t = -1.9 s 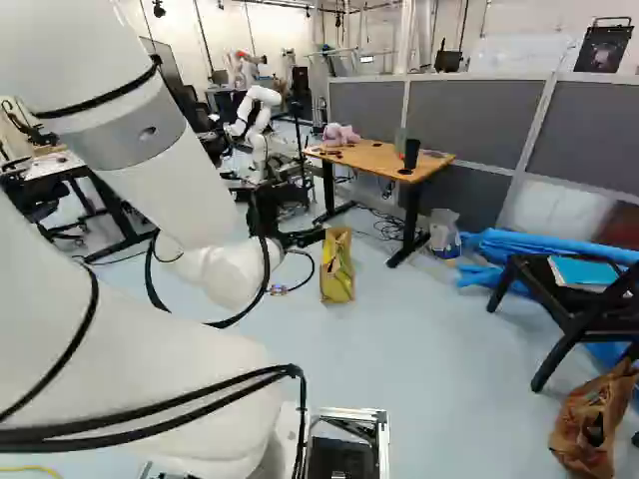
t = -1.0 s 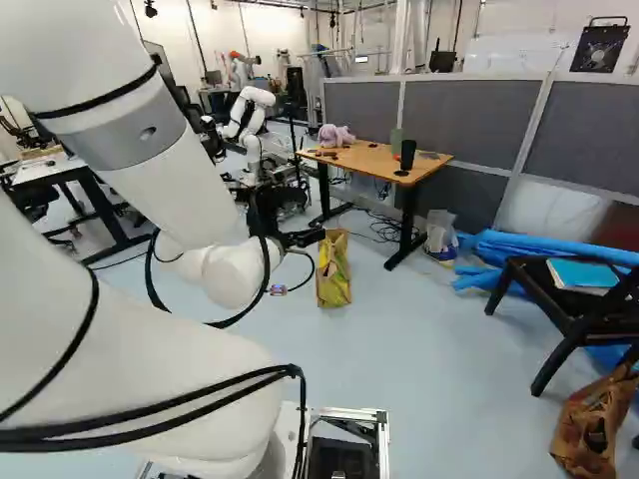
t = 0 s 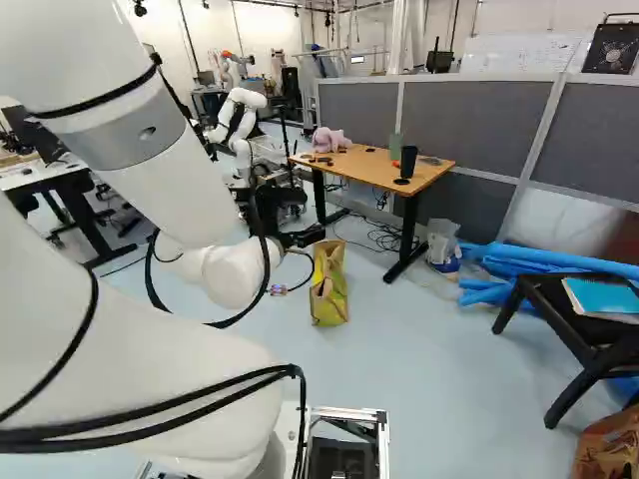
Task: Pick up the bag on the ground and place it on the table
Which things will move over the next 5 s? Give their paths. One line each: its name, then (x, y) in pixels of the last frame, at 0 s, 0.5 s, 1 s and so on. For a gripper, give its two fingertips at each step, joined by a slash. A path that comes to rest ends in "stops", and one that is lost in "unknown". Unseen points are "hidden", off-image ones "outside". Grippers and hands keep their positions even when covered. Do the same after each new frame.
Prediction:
yellow-green tote bag: (329, 283) (326, 293) (322, 303) (319, 312) (318, 320) (316, 327) stops
robot's right gripper: (275, 227)/(320, 228) (275, 227)/(320, 228) (275, 227)/(320, 228) (275, 227)/(320, 228) (275, 227)/(320, 228) (275, 227)/(320, 228) (276, 226)/(320, 227) (280, 226)/(322, 227) (287, 233)/(327, 236) (290, 245)/(328, 251) (285, 256)/(321, 264)

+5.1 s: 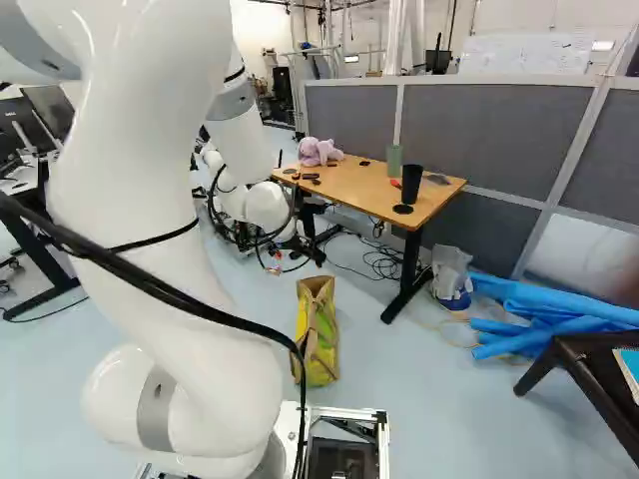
robot's right gripper: (284, 259)/(320, 267) (287, 262)/(321, 271) (292, 263)/(324, 271) (293, 270)/(325, 276) (293, 281)/(326, 279) (294, 289)/(327, 283) (295, 295)/(327, 290) (296, 301)/(327, 296) (296, 306)/(327, 301) (297, 312)/(327, 307) (298, 317)/(327, 312)

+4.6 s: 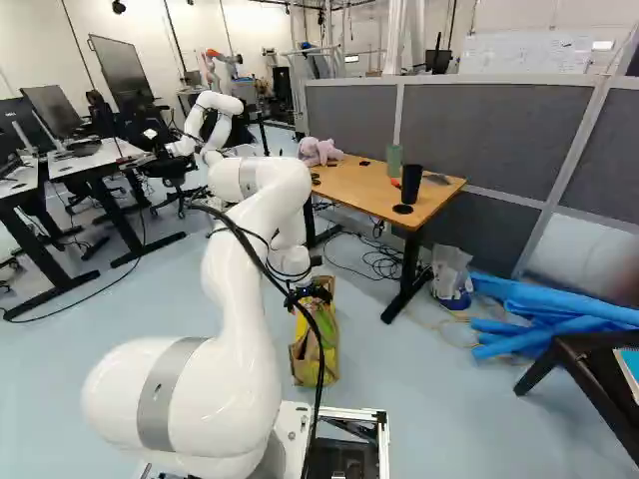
yellow-green tote bag: (315, 331) (315, 331) (315, 331) (315, 331) (315, 331) (315, 331) (316, 329) (316, 326) (315, 322) (314, 316) (313, 311)
robot's right gripper: (297, 313)/(327, 308) (298, 318)/(328, 313) (299, 323)/(328, 319) (300, 328)/(328, 323) (301, 332)/(329, 327) (311, 332)/(320, 331) (314, 328)/(316, 328) (313, 323)/(315, 323) (313, 318)/(315, 318) (312, 313)/(314, 313) (311, 308)/(313, 307)

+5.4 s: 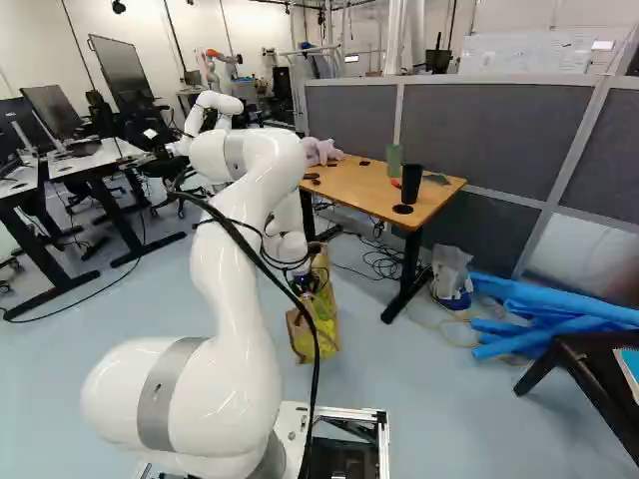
yellow-green tote bag: (313, 305) (313, 298) (312, 290) (310, 283) (309, 276) (308, 270) (305, 265) (303, 260) (300, 255) (297, 250) (294, 244)
robot's right gripper: (311, 303)/(312, 302) (310, 295)/(312, 295) (310, 288)/(312, 287) (308, 282)/(310, 281) (307, 275)/(309, 274) (306, 268)/(308, 267) (304, 263)/(307, 262) (302, 257)/(305, 257) (300, 251)/(303, 251) (298, 245)/(300, 245) (296, 238)/(298, 238)

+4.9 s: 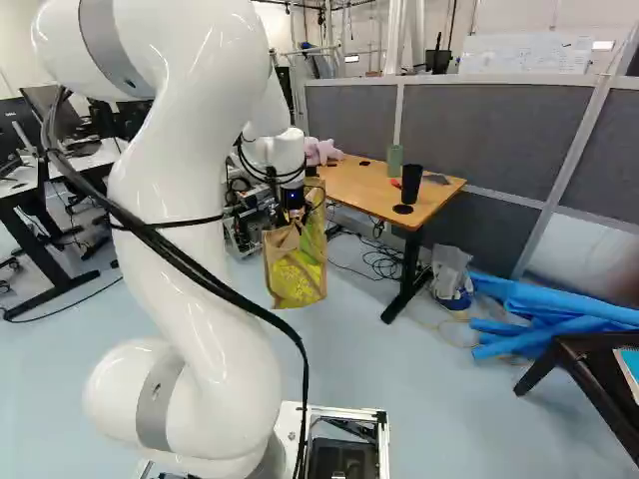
yellow-green tote bag: (295, 245) (293, 239) (290, 233) (288, 225) (285, 218) (283, 209) (280, 200) (277, 191) (274, 181) (271, 172) (270, 168)
robot's right gripper: (296, 239)/(299, 239) (294, 232)/(297, 232) (292, 225)/(295, 225) (290, 217)/(292, 217) (287, 208)/(290, 208) (285, 199)/(288, 199) (282, 189)/(285, 189) (280, 179)/(282, 179) (277, 168)/(280, 168) (274, 155)/(277, 156) (274, 154)/(277, 154)

